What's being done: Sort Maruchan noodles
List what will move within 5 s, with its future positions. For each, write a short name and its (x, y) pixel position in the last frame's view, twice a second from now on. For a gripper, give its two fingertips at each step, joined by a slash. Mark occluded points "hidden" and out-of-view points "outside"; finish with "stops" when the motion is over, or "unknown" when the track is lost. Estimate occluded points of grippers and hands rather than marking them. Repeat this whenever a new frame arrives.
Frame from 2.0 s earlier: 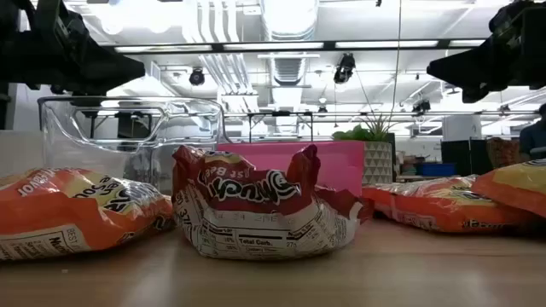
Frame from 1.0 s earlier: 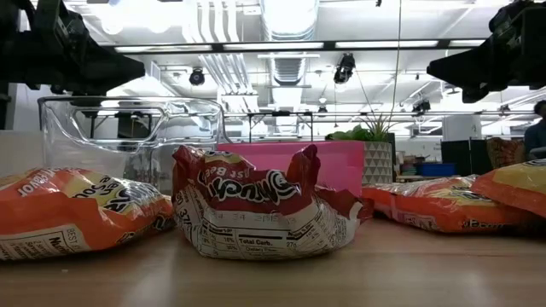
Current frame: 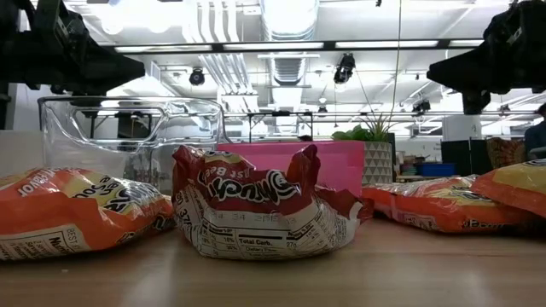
robot's left gripper: (143, 70)/(142, 67) (143, 70)/(142, 67) (143, 71)/(142, 67) (143, 71)/(142, 67) (143, 71)/(142, 67) (143, 67)/(142, 63) (144, 42)/(143, 38) outside outside (193, 4)/(193, 0) (192, 1)/outside
robot's right gripper: (427, 87)/(425, 91) (426, 96)/(425, 101) (426, 96)/(425, 101) (426, 96)/(425, 101) (426, 96)/(425, 101) (424, 89)/(423, 93) (422, 48)/(421, 54) (408, 26)/(407, 33) (407, 69)/(410, 74) (424, 100)/(428, 104) (417, 102)/(432, 114)

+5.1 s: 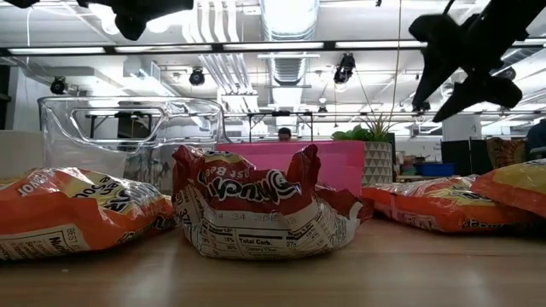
red Maruchan noodle packet: hidden hidden hidden hidden hidden (396, 171) (367, 126) (309, 84) (253, 66) (206, 94) (182, 134)
robot's left gripper: (192, 6)/(192, 3) (192, 1)/outside outside outside outside outside outside outside outside outside outside
robot's right gripper: (414, 108)/(433, 122) (413, 138)/(438, 147) (401, 154)/(425, 163) (396, 182)/(419, 193) (389, 194)/(405, 201) (388, 172)/(388, 172) (357, 96)/(357, 96) (300, 59)/(300, 59) (248, 48)/(248, 48) (197, 78)/(197, 78) (178, 123)/(178, 123)

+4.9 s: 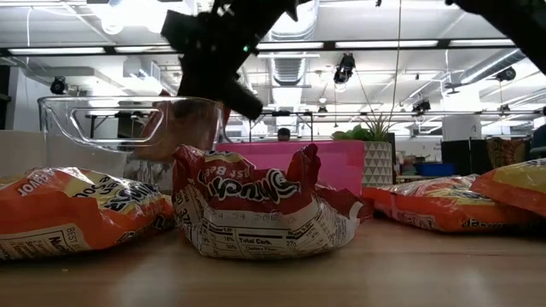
red Maruchan noodle packet: (182, 128) (181, 158) (182, 173) stops
blue and yellow Maruchan noodle packet: hidden hidden hidden hidden hidden hidden hidden hidden hidden (433, 184) (406, 145)
robot's left gripper: outside outside outside outside outside outside outside outside outside outside (232, 3)/outside
robot's right gripper: (179, 115)/(179, 115) (185, 143)/(184, 143) (188, 145)/(184, 139) (233, 77)/(232, 76) (307, 55)/(307, 55) (417, 135)/(417, 135) (458, 162)/(463, 167) (444, 177)/(471, 193) (429, 200)/(452, 210) (430, 187)/(430, 187) (401, 125)/(401, 125)

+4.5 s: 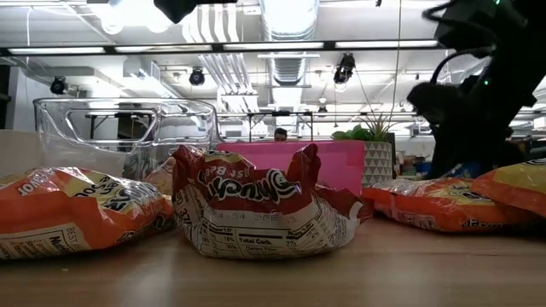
blue and yellow Maruchan noodle packet: (433, 184) (406, 145) (379, 107) (335, 88) (306, 101) (296, 136) (292, 153) stops
robot's left gripper: outside (232, 3)/outside outside outside outside outside outside outside (265, 63)/(270, 51) (281, 77)/(287, 62) (279, 101)/(288, 85)
robot's right gripper: (430, 187)/(430, 187) (401, 125)/(401, 125) (377, 83)/(377, 83) (331, 35)/(331, 35) (304, 73)/(304, 73) (297, 101)/(297, 101) (297, 72)/(297, 72) (331, 68)/(331, 68) (341, 63)/(341, 63) (349, 40)/(349, 40) (350, 36)/(350, 36)

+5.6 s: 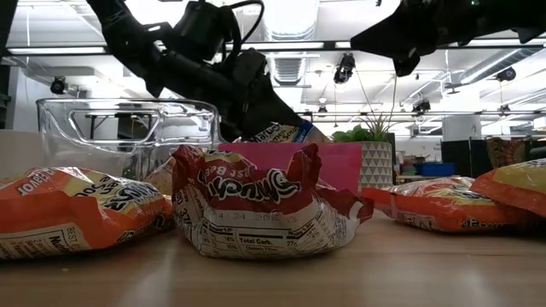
blue and yellow Maruchan noodle packet: (292, 154) (294, 151) (295, 135) (295, 106) (296, 92) (293, 93) (291, 95) (288, 94) (282, 93) (295, 113) (298, 121)
robot's left gripper: (288, 137)/(297, 123) (293, 128)/(296, 123) (294, 93)/(295, 93) (296, 59)/(296, 59) (297, 38)/(297, 38) (295, 40)/(295, 40) (291, 49)/(291, 49) (291, 45)/(291, 45) (290, 40)/(290, 40) (290, 64)/(290, 64) (287, 78)/(287, 78)
robot's right gripper: (349, 45)/(349, 45) (349, 45)/(349, 45) (354, 60)/(354, 64) (370, 103)/(372, 116) (348, 96)/(351, 111) (316, 86)/(322, 98) (326, 76)/(331, 89) (313, 85)/(321, 96) (309, 86)/(309, 86) (318, 98)/(318, 98) (313, 82)/(313, 82)

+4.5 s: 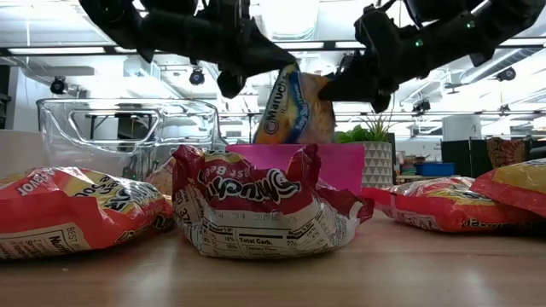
blue and yellow Maruchan noodle packet: (295, 113) (298, 121) (299, 130) (297, 140) (296, 149) (294, 157) stops
robot's left gripper: (290, 64)/(290, 64) (287, 78)/(287, 78) (281, 92)/(281, 92) (268, 117)/(268, 117) (263, 121)/(264, 120) (260, 110)/(266, 104) (254, 50)/(257, 41) (249, 30)/(250, 20) stops
robot's right gripper: (318, 98)/(318, 98) (313, 82)/(313, 82) (305, 111)/(305, 111) (313, 131)/(313, 131) (309, 137)/(314, 140) (326, 99)/(333, 108) (368, 81)/(375, 104) (501, 172)/(521, 181) (495, 166)/(513, 168) (495, 209)/(508, 205) (481, 193)/(481, 193)

